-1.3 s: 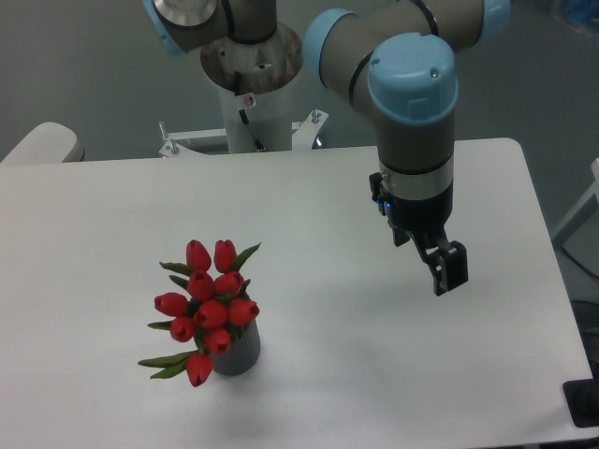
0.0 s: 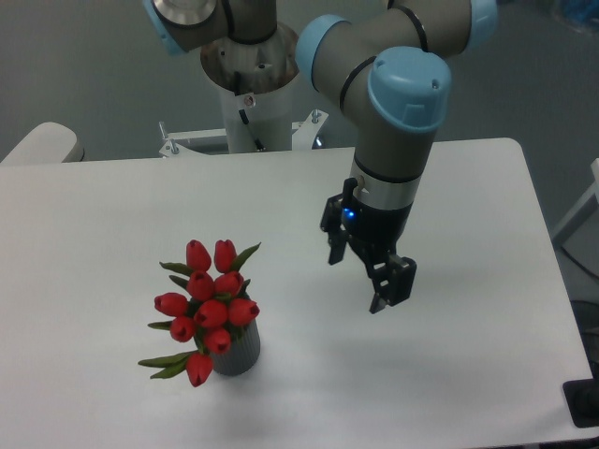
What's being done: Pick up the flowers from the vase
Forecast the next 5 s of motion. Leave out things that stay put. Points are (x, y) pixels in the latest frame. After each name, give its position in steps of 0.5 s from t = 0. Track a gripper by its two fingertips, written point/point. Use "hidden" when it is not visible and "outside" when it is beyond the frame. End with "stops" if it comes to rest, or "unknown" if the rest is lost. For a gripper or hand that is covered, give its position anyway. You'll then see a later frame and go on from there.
red tulip bouquet: (207, 310) (207, 310) (207, 310) (207, 310) (207, 310) (207, 310) (205, 309) (203, 309) (203, 310) (203, 297) (219, 287)
gripper: (376, 306)/(337, 262) (321, 307)/(277, 265) (281, 305)/(240, 263) (274, 304)/(231, 261) (262, 319)/(222, 274) (250, 326)/(211, 280) (235, 333)/(200, 288) (224, 331)/(202, 303) (222, 330)/(204, 306) (218, 313)/(197, 288) (220, 307)/(193, 282)

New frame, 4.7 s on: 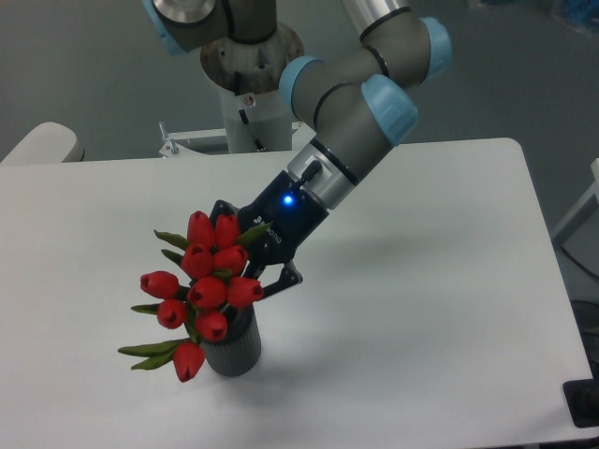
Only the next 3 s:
red tulip bouquet: (203, 290) (232, 285) (261, 281) (301, 279) (379, 288) (417, 289) (431, 287)
gripper: (219, 308)/(196, 283) (223, 305)/(195, 278) (246, 300)/(215, 274) (304, 306)/(272, 281) (403, 312)/(369, 292) (403, 316)/(369, 296) (436, 310)/(402, 292)

